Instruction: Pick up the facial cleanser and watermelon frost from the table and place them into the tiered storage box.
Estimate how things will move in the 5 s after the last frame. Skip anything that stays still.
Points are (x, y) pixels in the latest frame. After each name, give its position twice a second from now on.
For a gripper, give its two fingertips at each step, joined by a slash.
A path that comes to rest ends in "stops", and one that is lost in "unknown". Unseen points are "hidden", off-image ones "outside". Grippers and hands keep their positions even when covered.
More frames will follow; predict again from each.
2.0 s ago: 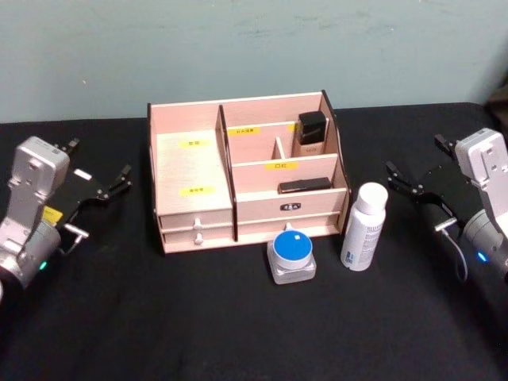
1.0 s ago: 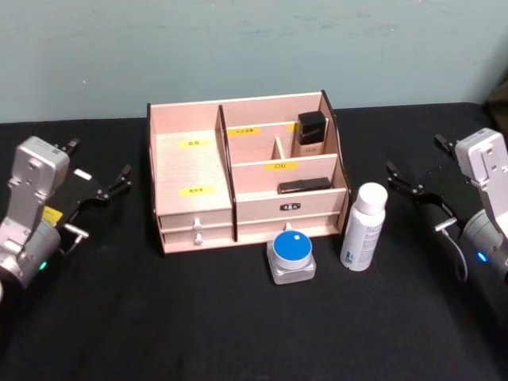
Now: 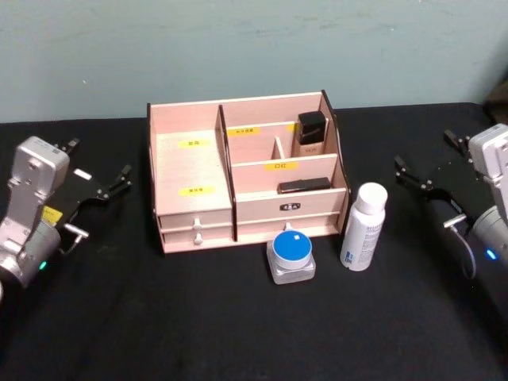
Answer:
robot's right gripper: (401, 160)/(448, 135) (414, 137)/(465, 107) (408, 164)/(456, 128) (388, 223)/(429, 182) (377, 242)/(416, 208) (364, 237)/(401, 206) (355, 231)/(390, 200) (344, 225)/(378, 195) (338, 225)/(371, 194) (342, 220)/(368, 197) (345, 218)/(365, 199)

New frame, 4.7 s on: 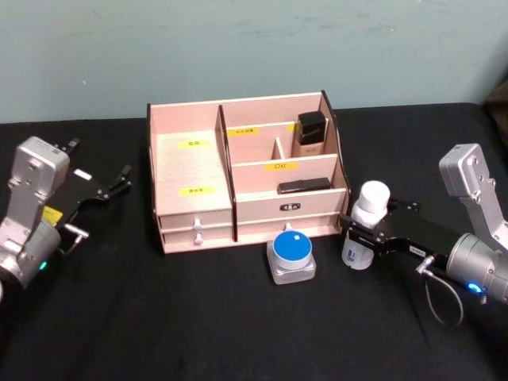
white plastic bottle: (366, 225) (366, 215) (366, 204) (358, 186) (319, 144) (286, 113) (267, 106) (258, 105) (257, 113) (256, 122) (255, 131)
robot's right gripper: (345, 218)/(365, 199) (345, 217)/(365, 199) (353, 211)/(373, 193) (335, 179)/(356, 157) (294, 137)/(315, 116) (262, 105)/(283, 85) (245, 100)/(265, 81) (237, 99)/(257, 80) (235, 104)/(254, 86) (233, 124)/(252, 106) (234, 137)/(253, 120)

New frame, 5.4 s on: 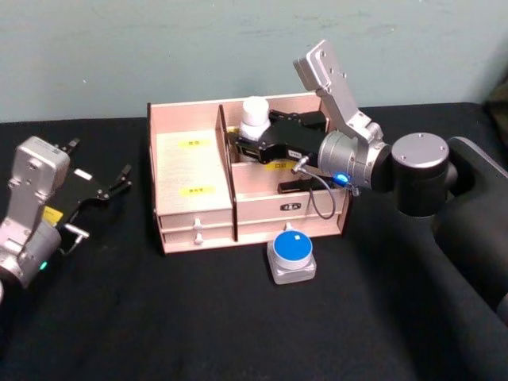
clear jar with blue lid: (291, 257) (291, 257) (291, 257) (291, 257) (291, 257) (291, 257) (291, 257) (291, 257) (291, 257) (291, 257) (281, 247)
robot's right gripper: (234, 136)/(253, 118) (230, 127)/(263, 96) (256, 153)/(290, 118) (291, 229)/(324, 194) (291, 272)/(322, 237) (288, 272)/(318, 237) (283, 265)/(313, 230) (273, 264)/(302, 229) (275, 261)/(301, 231) stops

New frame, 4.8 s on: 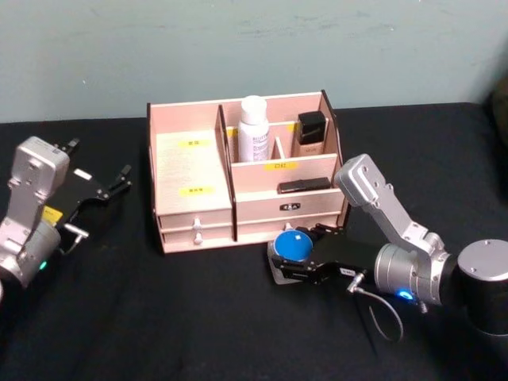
clear jar with blue lid: (291, 257) (265, 232) (238, 207) (212, 182) (191, 169) (190, 163) stops
robot's right gripper: (278, 259)/(300, 233) (263, 252)/(283, 223) (234, 214)/(254, 183) (199, 185)/(220, 156) (176, 168)/(198, 141) (173, 162)/(195, 136) (175, 164)/(197, 138) (171, 157)/(202, 120) (176, 154)/(209, 113) (198, 206)/(231, 159) (243, 203)/(281, 163)

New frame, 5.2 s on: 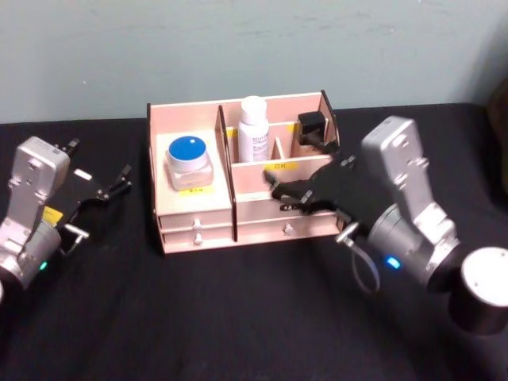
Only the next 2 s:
robot's right gripper: (268, 175)/(311, 139) (333, 117)/(383, 92) (357, 116)/(404, 98) stops

